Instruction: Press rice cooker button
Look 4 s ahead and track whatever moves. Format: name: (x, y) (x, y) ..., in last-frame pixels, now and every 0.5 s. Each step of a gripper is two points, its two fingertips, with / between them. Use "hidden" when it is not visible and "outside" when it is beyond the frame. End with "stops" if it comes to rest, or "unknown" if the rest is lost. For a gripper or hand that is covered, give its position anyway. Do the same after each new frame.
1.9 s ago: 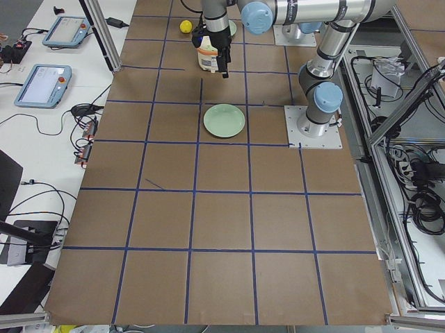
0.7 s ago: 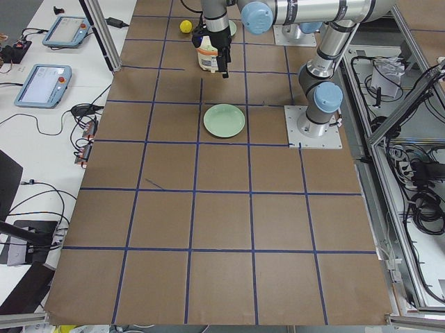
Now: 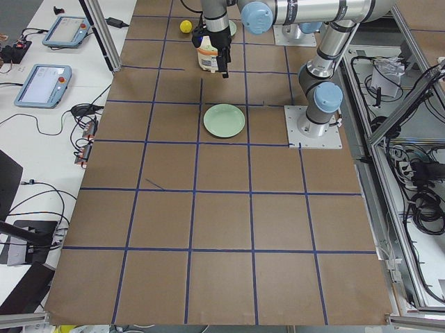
white rice cooker lid: (209, 40) (209, 40) (209, 40) (209, 33) (208, 26) stops
left black gripper: (214, 45)/(214, 44) (214, 45)/(214, 44) (214, 46)/(214, 44) (214, 44)/(214, 42) (214, 41)/(214, 40) (214, 38)/(214, 37) (214, 35)/(214, 34) (214, 33)/(214, 31) (214, 31)/(214, 30)

